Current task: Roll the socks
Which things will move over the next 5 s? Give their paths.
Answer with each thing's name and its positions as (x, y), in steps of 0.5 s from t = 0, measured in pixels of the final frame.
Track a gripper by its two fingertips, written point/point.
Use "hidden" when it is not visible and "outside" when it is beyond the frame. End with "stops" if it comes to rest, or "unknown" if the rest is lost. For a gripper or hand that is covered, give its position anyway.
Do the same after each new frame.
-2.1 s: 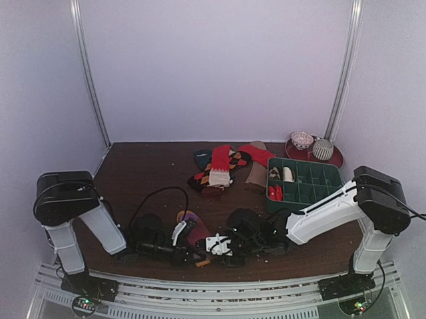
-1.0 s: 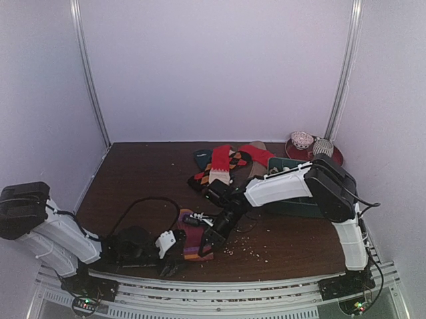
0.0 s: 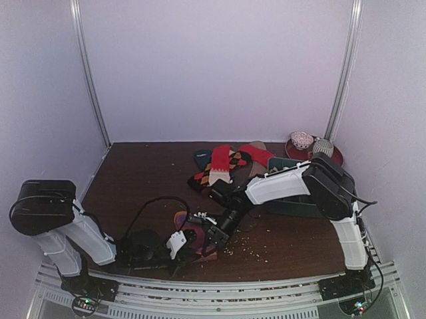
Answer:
maroon sock with purple toe: (195, 237) (195, 237) (192, 237) (191, 237) (188, 239) (189, 243) (189, 245) (190, 247) (189, 250) stops
left gripper: (198, 259)/(200, 255) (198, 254)/(200, 251) (197, 254)/(197, 252) (195, 255)/(196, 252) (183, 259)/(190, 252) (183, 271)/(194, 263) (185, 272)/(196, 264) (193, 267)/(199, 262) (196, 265)/(198, 261) (184, 257)/(188, 252) (171, 249)/(176, 241)
right gripper: (204, 256)/(206, 254) (209, 249)/(217, 253) (205, 257)/(211, 259) (201, 256)/(206, 259) (195, 257)/(199, 259) (196, 263)/(199, 263) (196, 264)/(200, 264) (204, 260)/(208, 261) (203, 266)/(212, 266) (201, 266)/(210, 265) (200, 264)/(207, 264)

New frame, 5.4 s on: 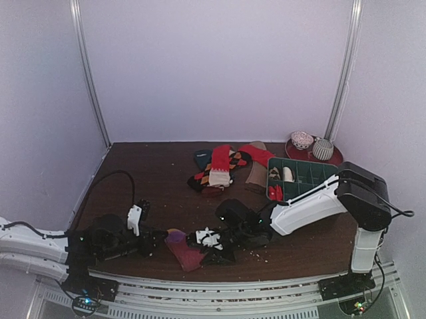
maroon sock with purple toe: (186, 250) (189, 250) (200, 247) (209, 239) (200, 232) stops
left gripper: (160, 243)/(168, 233) (168, 252)/(173, 243) (190, 245)/(194, 235) (206, 234)/(211, 223) (188, 236)/(194, 226) (184, 251)/(192, 242) (188, 249)/(195, 243) (192, 245)/(196, 241) (194, 243)/(197, 240) stops
right gripper: (200, 263)/(205, 263) (201, 262)/(206, 263) (208, 258)/(213, 259) (215, 251)/(221, 253) (205, 245)/(209, 247) (202, 245)/(206, 245) (202, 244)/(206, 244) (207, 245)/(213, 246) (213, 248)/(221, 249) (206, 249)/(215, 251) (204, 248)/(212, 250)

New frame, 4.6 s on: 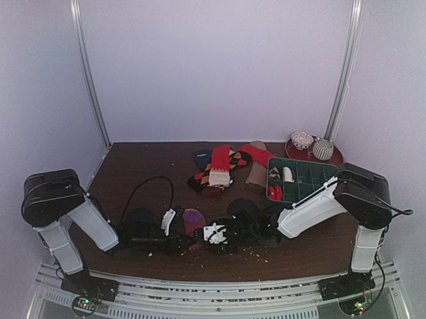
maroon sock with purple toe: (198, 231) (197, 231) (198, 235) (202, 246) (201, 247) (202, 247) (202, 248) (203, 249) (201, 250) (196, 256) (194, 256)
left gripper: (195, 243)/(197, 240) (195, 243)/(197, 240) (192, 246)/(196, 242) (182, 256)/(191, 249) (184, 271)/(194, 265) (196, 261)/(202, 257) (200, 259)/(202, 256) (201, 259)/(203, 256) (200, 260)/(204, 256) (194, 265)/(203, 259) (183, 270)/(194, 265)
right gripper: (203, 249)/(212, 251) (204, 247)/(211, 249) (205, 248)/(210, 250) (205, 259)/(209, 259) (204, 259)/(207, 259) (208, 258)/(211, 259) (218, 256)/(224, 258) (215, 259)/(222, 260) (208, 259)/(214, 261) (203, 262)/(208, 263) (200, 262)/(203, 262)

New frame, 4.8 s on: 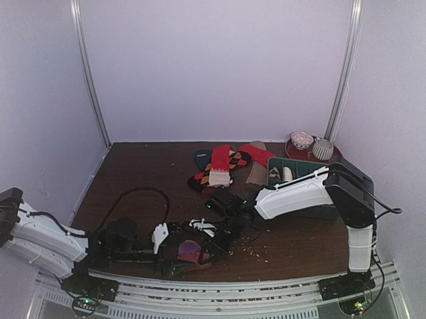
left gripper: (183, 270)/(195, 265) (184, 270)/(193, 266) (186, 268)/(193, 264) (192, 265)/(194, 262) (192, 266)/(194, 263) (192, 268)/(194, 264) (185, 258)/(196, 250) (180, 268)/(191, 262) (184, 264)/(195, 257) (188, 257)/(197, 252) (193, 255)/(198, 251)
right gripper: (200, 263)/(203, 263) (200, 262)/(203, 262) (202, 261)/(206, 261) (211, 256)/(220, 259) (204, 265)/(213, 266) (201, 265)/(208, 266) (198, 260)/(202, 261) (199, 256)/(202, 256) (200, 255)/(203, 255) (201, 255)/(205, 255) (206, 254)/(211, 255)

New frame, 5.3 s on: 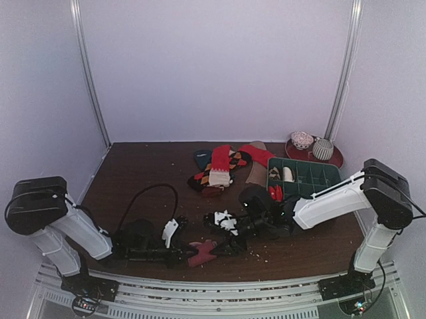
left gripper: (196, 255)/(198, 251) (197, 254)/(200, 250) (194, 253)/(199, 248) (187, 251)/(197, 244) (185, 260)/(195, 254) (186, 260)/(197, 253) (188, 256)/(199, 248) (190, 252)/(202, 243) (193, 251)/(201, 245) (196, 251)/(200, 247) (197, 251)/(201, 247)
right gripper: (210, 253)/(216, 255) (206, 255)/(211, 257) (204, 255)/(208, 256) (204, 252)/(207, 253) (203, 251)/(207, 252) (203, 251)/(207, 251) (203, 251)/(207, 251) (204, 251)/(207, 251) (205, 251)/(208, 251) (206, 251)/(209, 251) (208, 252)/(213, 252)

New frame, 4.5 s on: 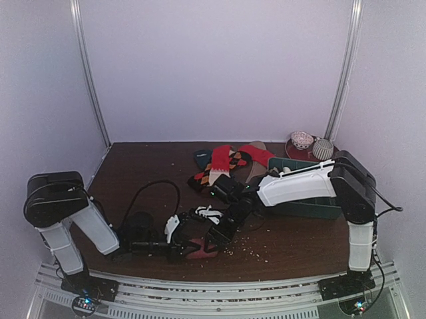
maroon sock with purple toe: (202, 249) (202, 249) (203, 249) (203, 249) (204, 250) (206, 248) (235, 194) (277, 175) (292, 181) (293, 190) hidden
left gripper: (196, 251)/(200, 247) (197, 251)/(201, 247) (197, 251)/(201, 247) (198, 251)/(202, 247) (198, 252)/(203, 248) (193, 250)/(202, 243) (181, 228)/(193, 220) (181, 220)/(193, 211) (183, 220)/(195, 210) (186, 222)/(198, 213) (186, 222)/(199, 214)
right gripper: (206, 251)/(209, 251) (208, 252)/(213, 252) (205, 249)/(209, 250) (203, 251)/(206, 251) (204, 254)/(207, 254) (206, 250)/(209, 251) (233, 196)/(236, 198) (275, 176)/(278, 180) (290, 183)/(293, 187) (289, 191)/(294, 195) (283, 194)/(289, 197)

